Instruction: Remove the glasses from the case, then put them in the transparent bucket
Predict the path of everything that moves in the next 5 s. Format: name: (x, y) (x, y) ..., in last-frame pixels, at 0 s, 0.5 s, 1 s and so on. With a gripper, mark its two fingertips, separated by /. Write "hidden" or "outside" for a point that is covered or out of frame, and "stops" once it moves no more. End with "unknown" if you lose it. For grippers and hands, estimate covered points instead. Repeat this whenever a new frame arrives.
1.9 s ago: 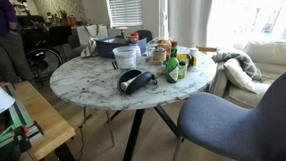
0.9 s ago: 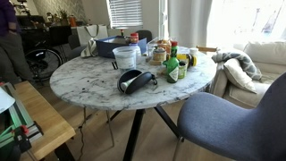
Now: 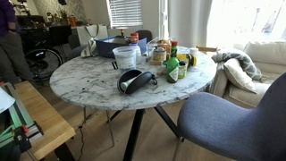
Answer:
gripper: (64, 4)/(65, 6) (70, 1)/(72, 4) outside/(77, 3) outside/(77, 3) outside/(77, 3) outside/(77, 3) outside/(77, 3) (78, 2)/(80, 5) (82, 11)/(83, 11) (84, 13)/(84, 14) (85, 26)/(84, 25)

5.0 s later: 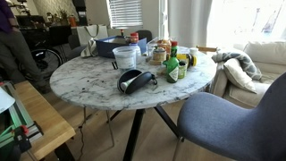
gripper: (85, 26)/(84, 25) (78, 50)/(72, 47) (78, 61)/(72, 57) (100, 61)/(93, 55) (115, 65)/(107, 58) (138, 57)/(123, 56) (142, 56)/(126, 55) (147, 64)/(137, 65) (143, 69)/(135, 69) (142, 77)/(136, 77) (142, 82)/(139, 82)

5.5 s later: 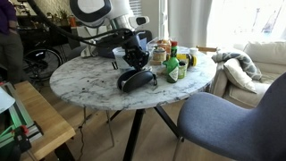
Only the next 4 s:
white-framed glasses: (134, 79) (126, 53) (119, 27) (118, 25) (119, 25) (121, 26) (121, 35) (123, 43) (126, 61)
gripper: (143, 75)/(141, 75) (137, 52)/(135, 52) (121, 27)/(119, 28) (118, 27)/(116, 27) (121, 25)/(119, 26) (122, 26)/(120, 27) (123, 36)/(121, 36) (125, 41)/(121, 41) (132, 33)/(118, 34)

